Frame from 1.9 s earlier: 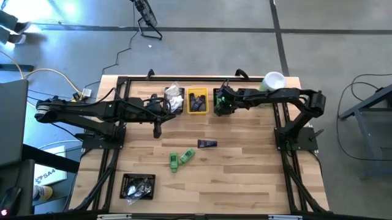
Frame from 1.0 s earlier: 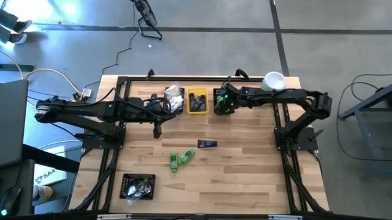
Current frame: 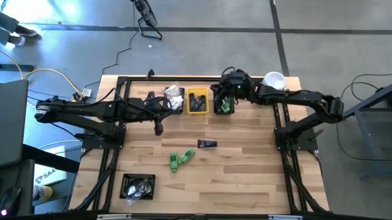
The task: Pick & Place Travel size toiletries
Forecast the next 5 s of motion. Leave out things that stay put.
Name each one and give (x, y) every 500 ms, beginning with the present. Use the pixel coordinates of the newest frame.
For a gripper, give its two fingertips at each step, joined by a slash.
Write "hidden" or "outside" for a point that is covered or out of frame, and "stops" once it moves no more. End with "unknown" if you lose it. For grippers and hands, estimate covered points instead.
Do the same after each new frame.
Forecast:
robot's left gripper: (174, 110)/(175, 111) (173, 105)/(173, 106) (163, 90)/(164, 90) (151, 80)/(152, 81) (156, 84)/(157, 84) (169, 93)/(170, 93) (184, 113)/(184, 113) (191, 120)/(191, 121) (197, 118)/(200, 122) (201, 120)/(204, 130) (208, 126)/(210, 136)
robot's right gripper: (210, 87)/(211, 86) (211, 80)/(211, 80) (213, 70)/(213, 70) (220, 57)/(220, 57) (224, 53)/(224, 53) (230, 50)/(231, 49) (232, 50)/(232, 49) (235, 49)/(235, 49) stops

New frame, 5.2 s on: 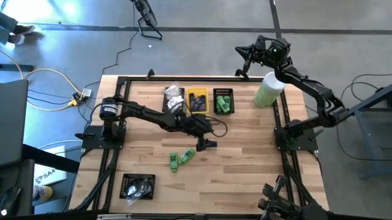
dark blue tube: (207, 144) (207, 144) (207, 144) (207, 144) (207, 144) (207, 143) (207, 142) (208, 141) (207, 133) (202, 118) (198, 103)
robot's left gripper: (213, 131)/(214, 142) (211, 137)/(212, 148) (212, 140)/(212, 149) (210, 140)/(210, 149) (209, 140)/(210, 149) (209, 140)/(210, 147) (209, 141)/(210, 146) (210, 140)/(210, 146) (209, 133)/(210, 139) (202, 115)/(204, 120) (199, 95)/(201, 100)

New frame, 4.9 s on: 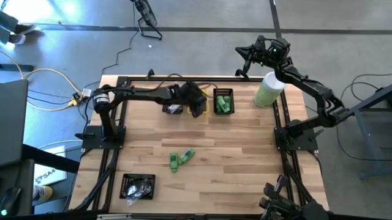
robot's left gripper: (199, 99)/(201, 103) (201, 96)/(204, 100) (200, 101)/(203, 104) (199, 106)/(202, 110) (199, 102)/(202, 106) (198, 98)/(203, 103) (197, 95)/(202, 101) (199, 106)/(203, 114) (199, 112)/(203, 120) (197, 122)/(202, 129) (193, 143)/(199, 150)
robot's right gripper: (236, 49)/(236, 49) (236, 50)/(236, 50) (236, 50)/(236, 50) (236, 50)/(236, 50) (236, 50)/(236, 50) (236, 50)/(236, 50) (236, 50)/(236, 50) (236, 50)/(236, 50) (236, 49)/(236, 49) (235, 49)/(235, 49) (230, 54)/(230, 54)

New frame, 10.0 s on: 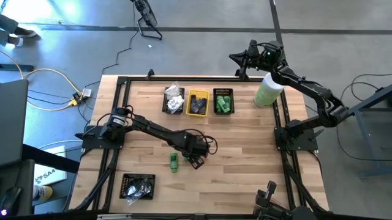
small green bottle: (190, 153) (190, 152) (190, 147) (190, 142) (193, 138) (197, 132) (203, 118) (210, 105) (212, 80) (214, 57) (212, 46)
robot's left gripper: (190, 151)/(194, 156) (190, 150)/(194, 155) (190, 145)/(194, 150) (191, 140)/(195, 145) (188, 138)/(192, 143) (192, 128)/(195, 133) (200, 113)/(202, 118) (206, 108)/(208, 113) (206, 78)/(209, 83) (215, 51)/(217, 55) (210, 43)/(213, 47)
robot's right gripper: (230, 56)/(230, 56) (230, 56)/(230, 56) (230, 55)/(230, 55) (234, 53)/(234, 52) (233, 54)/(233, 54) (233, 58)/(233, 58) (243, 53)/(243, 53) (247, 53)/(247, 53) (245, 54)/(245, 54) (236, 66)/(236, 66) (222, 70)/(222, 70)

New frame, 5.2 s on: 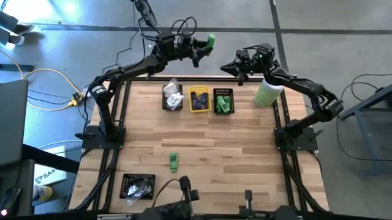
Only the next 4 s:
small green bottle: (209, 45) (213, 50) (214, 52) (215, 54) (217, 57) stops
robot's left gripper: (210, 43)/(212, 48) (213, 48)/(214, 53) (217, 54)/(218, 59) (217, 55)/(219, 61) (217, 55)/(219, 61) (218, 56)/(219, 61) (218, 56)/(219, 61) (217, 54)/(219, 62) (209, 46)/(211, 55)
robot's right gripper: (221, 69)/(221, 69) (216, 69)/(216, 67) (211, 75)/(212, 68) (212, 70)/(212, 63) (211, 69)/(212, 64) (212, 67)/(212, 64) stops

